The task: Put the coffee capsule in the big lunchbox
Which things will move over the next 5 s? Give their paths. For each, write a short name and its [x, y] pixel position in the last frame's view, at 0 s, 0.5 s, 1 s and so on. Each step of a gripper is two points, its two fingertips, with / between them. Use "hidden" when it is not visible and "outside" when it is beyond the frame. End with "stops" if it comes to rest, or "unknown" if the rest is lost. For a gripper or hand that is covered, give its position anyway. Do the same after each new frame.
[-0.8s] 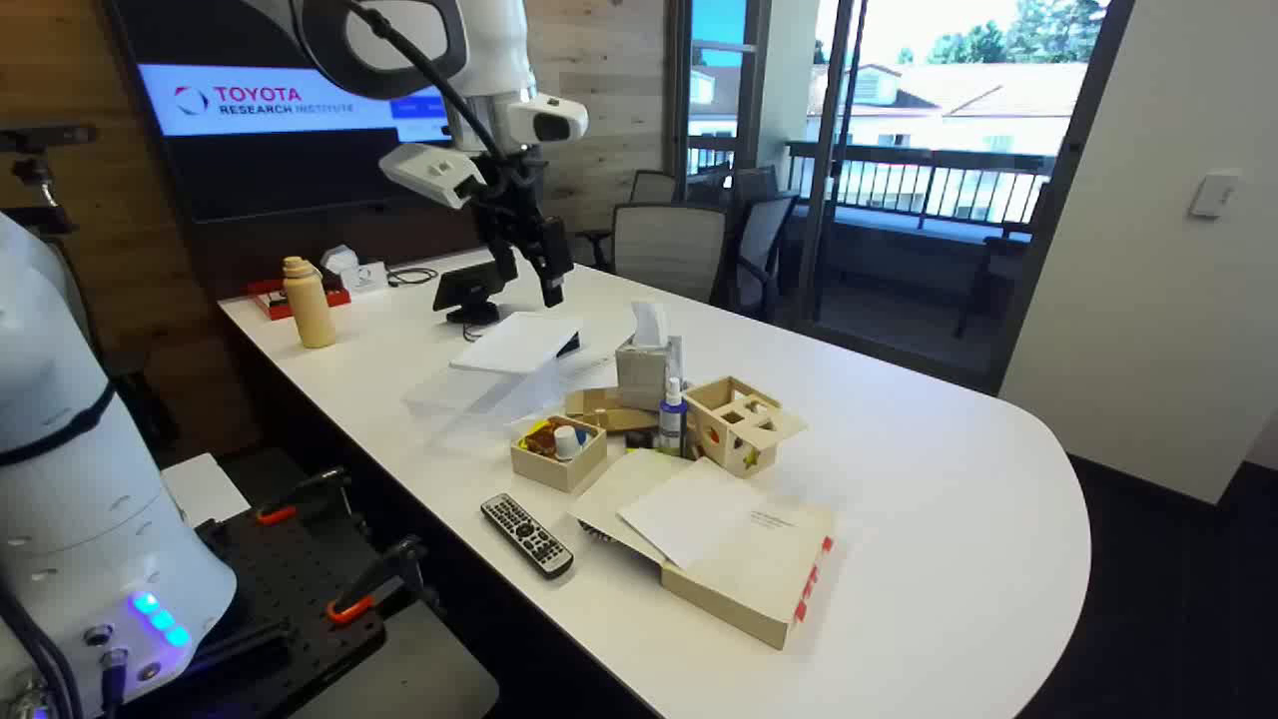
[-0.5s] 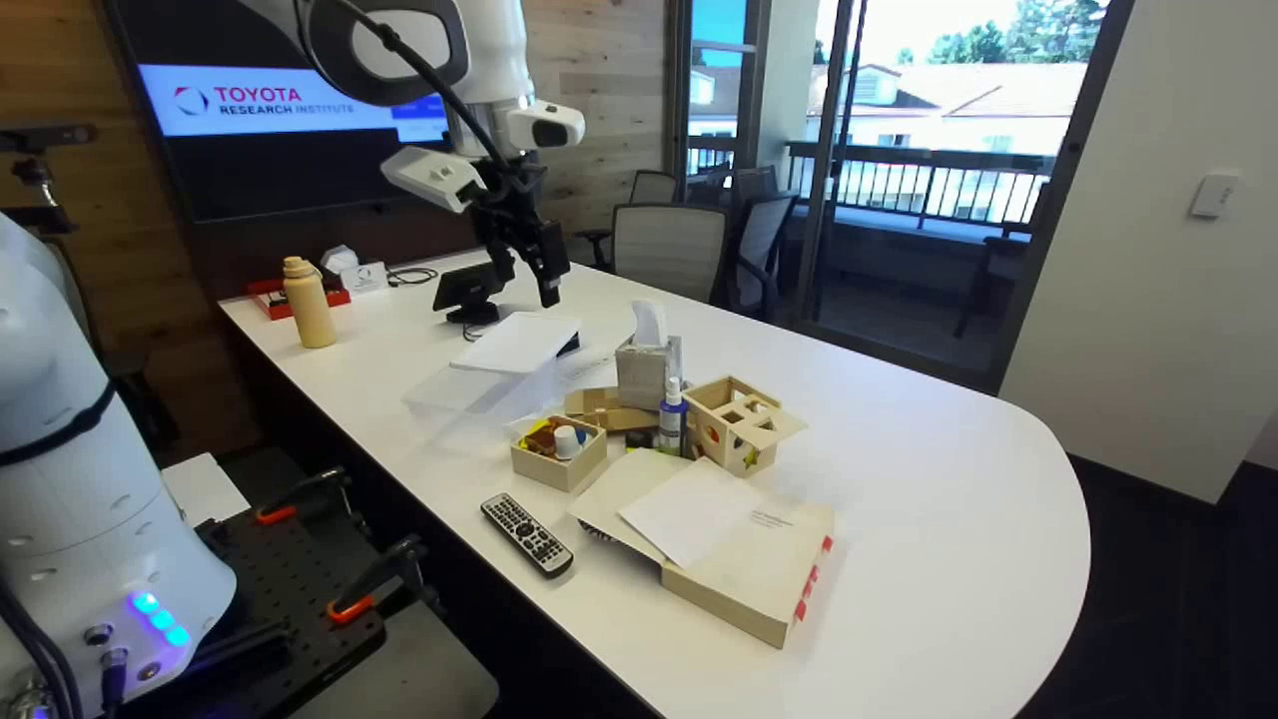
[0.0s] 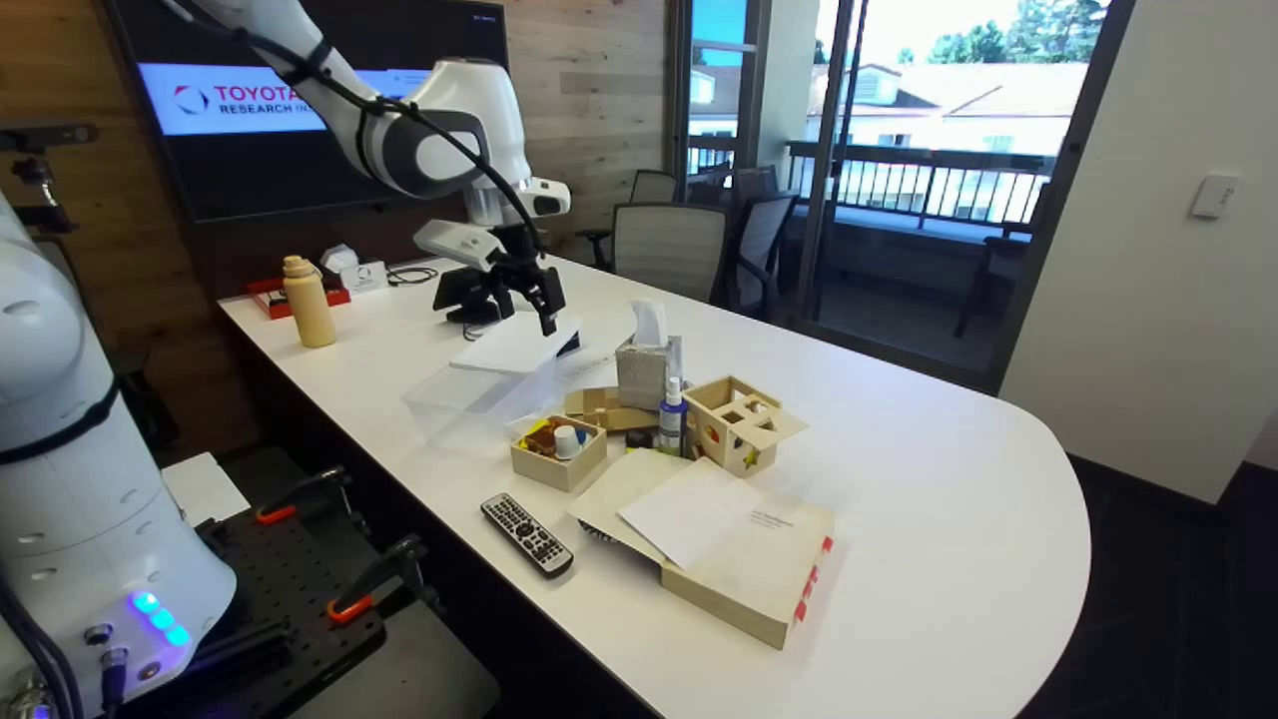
white coffee capsule: [565, 441] [565, 441] [565, 441] [565, 441] [564, 441] [561, 440] [535, 420] [508, 399] [484, 383] [474, 397] [497, 417]
black robot gripper: [507, 318]/[549, 334] [533, 389]/[572, 405] [546, 417]/[582, 434] [551, 428]/[582, 443] [553, 434]/[577, 445] [553, 438]/[571, 446] [527, 419]/[546, 426] [500, 400]/[520, 405] [475, 384]/[496, 388] [462, 391]/[488, 394] [456, 392]/[495, 393]

